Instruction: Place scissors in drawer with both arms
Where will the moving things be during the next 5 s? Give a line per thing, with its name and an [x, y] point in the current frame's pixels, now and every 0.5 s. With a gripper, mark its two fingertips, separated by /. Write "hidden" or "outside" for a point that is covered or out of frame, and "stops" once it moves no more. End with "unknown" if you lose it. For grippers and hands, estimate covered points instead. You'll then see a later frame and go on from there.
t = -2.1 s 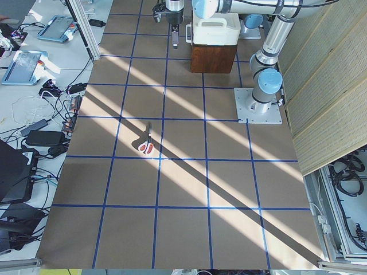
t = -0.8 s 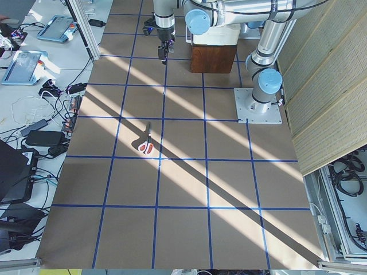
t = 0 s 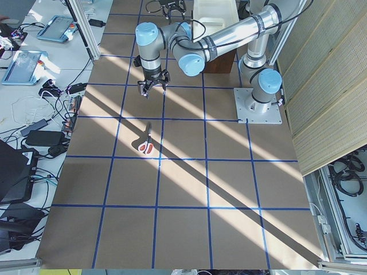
red-handled scissors: [147, 141] [147, 141] [147, 141] [147, 141] [147, 141] [147, 141] [148, 141] [147, 142] [145, 138] [141, 130] [140, 119]
wooden drawer with white handle: [204, 37] [204, 37] [204, 37] [204, 37] [203, 37] [203, 37] [202, 37] [197, 37] [190, 37] [185, 38] [180, 38]
left gripper: [146, 97]/[164, 90] [143, 112]/[161, 107] [139, 126]/[159, 125] [139, 136]/[157, 136] [141, 139]/[156, 139] [142, 140]/[154, 140] [145, 141]/[151, 141] [146, 141]/[149, 141] [144, 137]/[147, 137] [141, 129]/[144, 129] [140, 118]/[143, 118]
right gripper: [167, 19]/[183, 18] [170, 26]/[185, 23] [173, 33]/[187, 27] [176, 38]/[188, 31] [177, 39]/[188, 33] [178, 39]/[188, 34] [177, 39]/[186, 35] [172, 39]/[181, 35] [166, 40]/[174, 36] [160, 40]/[169, 36] [155, 41]/[164, 37]

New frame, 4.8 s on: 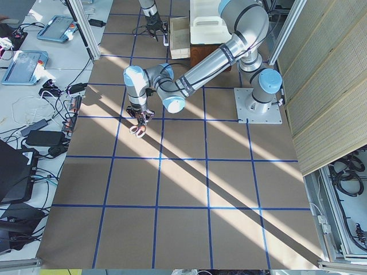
red-handled scissors: [139, 125] [141, 112] [145, 96] [149, 80] [157, 65] [166, 49] [175, 35] [177, 37] [178, 39] [178, 42] [178, 44]
left gripper: [139, 124]/[142, 125] [141, 111]/[144, 111] [145, 95]/[148, 95] [149, 79]/[152, 79] [156, 63]/[159, 63] [165, 48]/[168, 48] [173, 34]/[176, 34] [175, 35]/[178, 35] [176, 37]/[180, 37] [173, 36]/[183, 36] [170, 35]/[185, 34]
right gripper: [157, 41]/[166, 37] [153, 41]/[162, 37] [149, 31]/[160, 28] [145, 20]/[158, 19] outside outside outside outside outside outside outside

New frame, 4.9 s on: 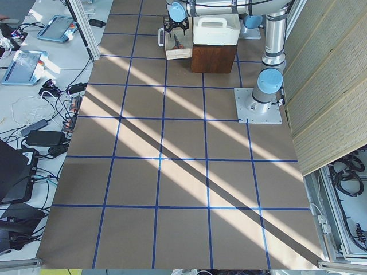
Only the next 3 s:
left gripper: [170, 36]/[185, 35] [171, 31]/[186, 28] [168, 36]/[179, 31] [164, 43]/[171, 36] [161, 49]/[164, 40] [163, 51]/[165, 42] [166, 51]/[168, 42]

